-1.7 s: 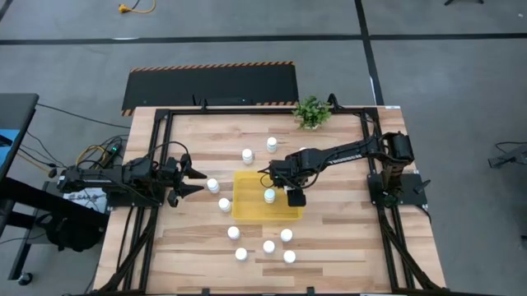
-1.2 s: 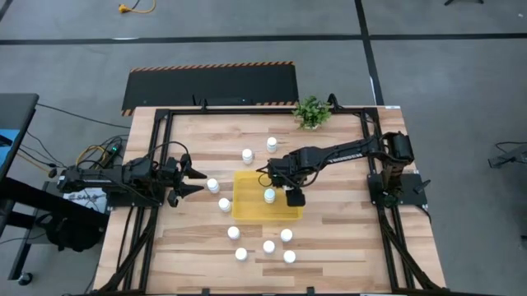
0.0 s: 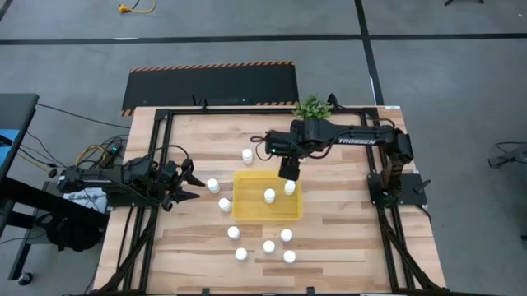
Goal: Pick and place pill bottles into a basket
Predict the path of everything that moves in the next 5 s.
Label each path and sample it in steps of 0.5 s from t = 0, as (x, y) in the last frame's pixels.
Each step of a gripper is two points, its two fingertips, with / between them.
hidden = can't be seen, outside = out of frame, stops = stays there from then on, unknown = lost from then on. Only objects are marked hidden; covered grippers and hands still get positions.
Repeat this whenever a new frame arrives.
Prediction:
robot's left gripper: (205, 186)/(200, 196) (206, 176)/(203, 186) (205, 165)/(205, 176) stops
robot's right gripper: (287, 159)/(290, 147) (290, 150)/(293, 139) (303, 146)/(303, 134) (304, 152)/(303, 141) (305, 157)/(304, 145) (304, 158)/(303, 147) (302, 157)/(302, 145) (302, 158)/(302, 147) (302, 157)/(302, 146) (303, 158)/(301, 146) (306, 160)/(305, 148)

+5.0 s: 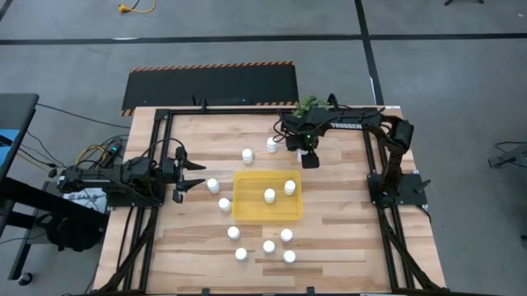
white pill bottle: (303, 155) (303, 155) (303, 154) (303, 153) (300, 149) (296, 153) (292, 171) (288, 188) (285, 198) stops
robot's left gripper: (206, 168)/(206, 179) (206, 168)/(205, 179) (206, 168)/(205, 179) (206, 168)/(205, 179) (206, 168)/(205, 179) (206, 171)/(205, 182) (206, 176)/(203, 187) (206, 180)/(203, 191) stops
robot's right gripper: (306, 160)/(305, 148) (303, 159)/(302, 147) (303, 157)/(302, 149) (304, 157)/(303, 150) (300, 150)/(300, 143) (297, 152)/(296, 145) (292, 178)/(291, 170) (287, 198)/(288, 190) (288, 200)/(289, 191) stops

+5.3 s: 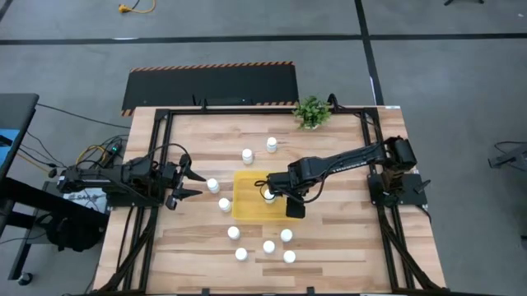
robot's left gripper: (206, 181)/(203, 192) (206, 181)/(203, 192) (206, 183)/(202, 194) (206, 183)/(202, 194) (206, 183)/(202, 194) (206, 183)/(202, 193) (206, 183)/(202, 193) (206, 179)/(203, 190) (206, 178)/(204, 189) (206, 164)/(207, 175) (207, 165)/(207, 175)
robot's right gripper: (292, 201)/(293, 192) (292, 200)/(292, 192) (291, 204)/(291, 195) (291, 206)/(291, 194) (286, 205)/(285, 193) (272, 186)/(272, 173) (274, 154)/(274, 143) (275, 128)/(276, 118) (274, 136)/(275, 124) (275, 138)/(275, 127) (277, 145)/(276, 135)

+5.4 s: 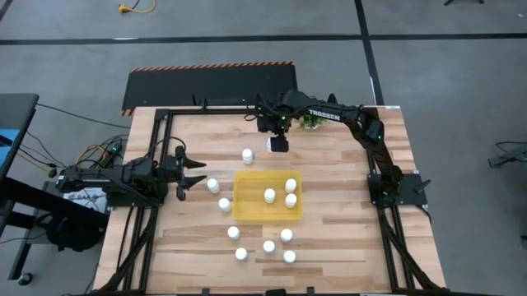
white pill bottle: (272, 145) (272, 145) (272, 145) (272, 145) (272, 145) (272, 145) hidden hidden (270, 150) (266, 162) (260, 179)
robot's left gripper: (207, 166)/(207, 176) (207, 166)/(207, 176) (207, 166)/(207, 176) (207, 167)/(207, 177) (207, 167)/(207, 178) (207, 169)/(207, 179) (207, 179)/(204, 190) stops
robot's right gripper: (274, 144)/(273, 133) (273, 145)/(273, 134) (270, 146)/(270, 135) (272, 149)/(272, 138) (272, 148)/(272, 138) (272, 146)/(271, 139) (275, 147)/(274, 141) (274, 145)/(273, 138) (271, 147)/(271, 140) (269, 167)/(268, 159) (262, 181)/(260, 173)

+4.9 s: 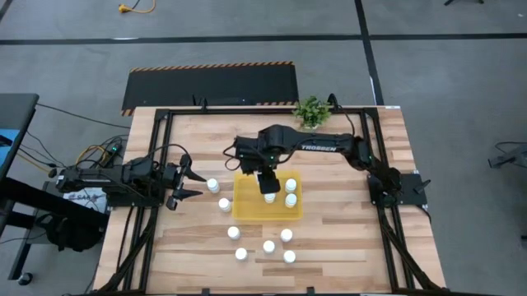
white pill bottle: (260, 177) (260, 190) (260, 196) (259, 201) (259, 203) (259, 205) (259, 206) hidden hidden hidden hidden
robot's right gripper: (262, 179)/(261, 171) (262, 191)/(261, 183) (263, 201)/(261, 193) (262, 204)/(260, 195) (261, 205)/(259, 197) (262, 207)/(260, 199) (261, 209)/(259, 201) stops

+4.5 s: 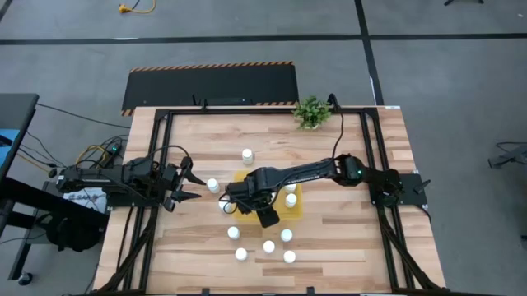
robot's right gripper: (263, 212)/(259, 202) (263, 211)/(258, 199) (270, 199)/(266, 186) (279, 177)/(278, 161) (295, 176)/(295, 160) (312, 194)/(316, 180) (286, 229)/(295, 218) (281, 240)/(293, 232) stops

